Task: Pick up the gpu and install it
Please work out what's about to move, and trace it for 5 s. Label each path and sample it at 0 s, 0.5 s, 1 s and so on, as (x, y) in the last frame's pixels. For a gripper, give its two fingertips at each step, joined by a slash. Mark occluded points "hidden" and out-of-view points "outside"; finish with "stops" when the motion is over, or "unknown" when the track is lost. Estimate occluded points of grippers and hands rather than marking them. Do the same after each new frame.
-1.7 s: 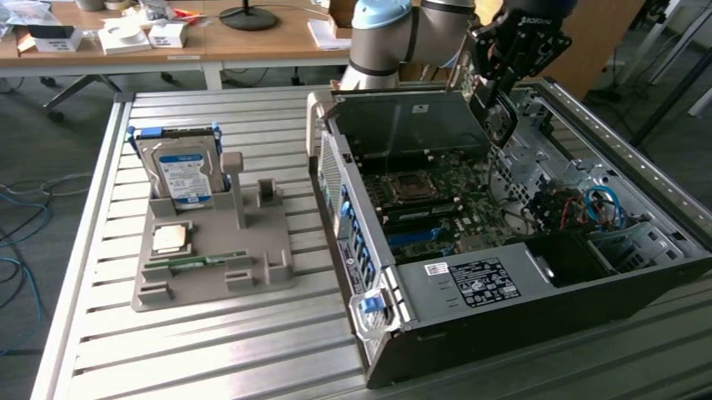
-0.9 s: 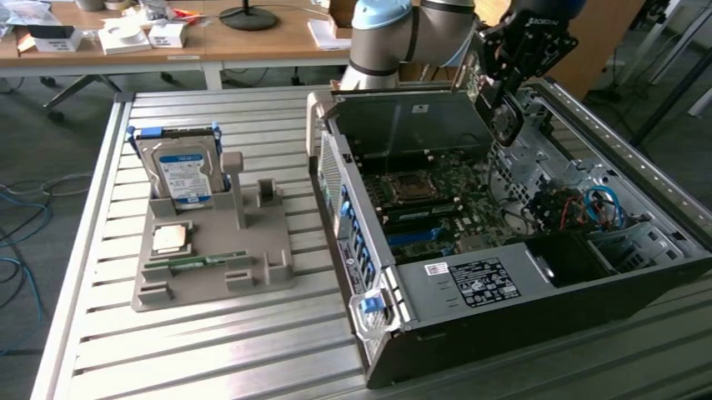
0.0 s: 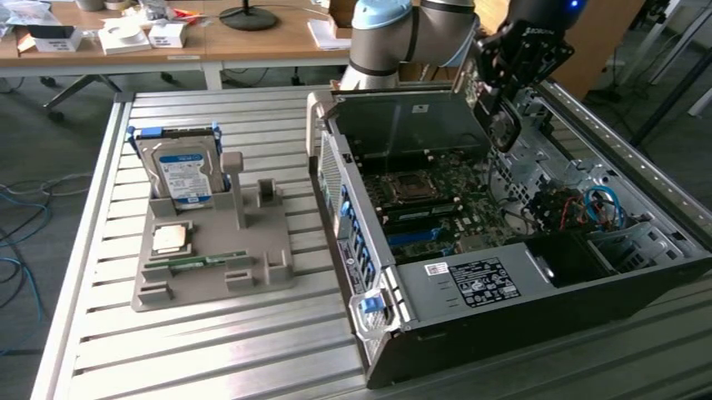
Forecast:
graphics card: (491, 104) (488, 108) (486, 112) (484, 116) stops
gripper: (502, 102)/(491, 103) (499, 108)/(489, 109) (497, 113)/(487, 114) stops

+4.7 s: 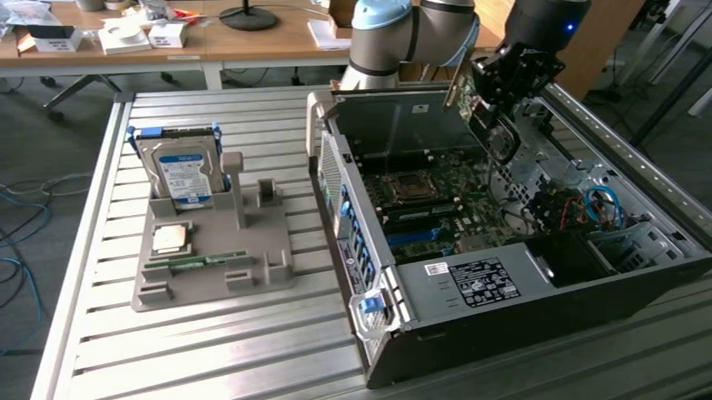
graphics card: (485, 117) (483, 117) (482, 118) (480, 119) (478, 120) (477, 120) (475, 121) stops

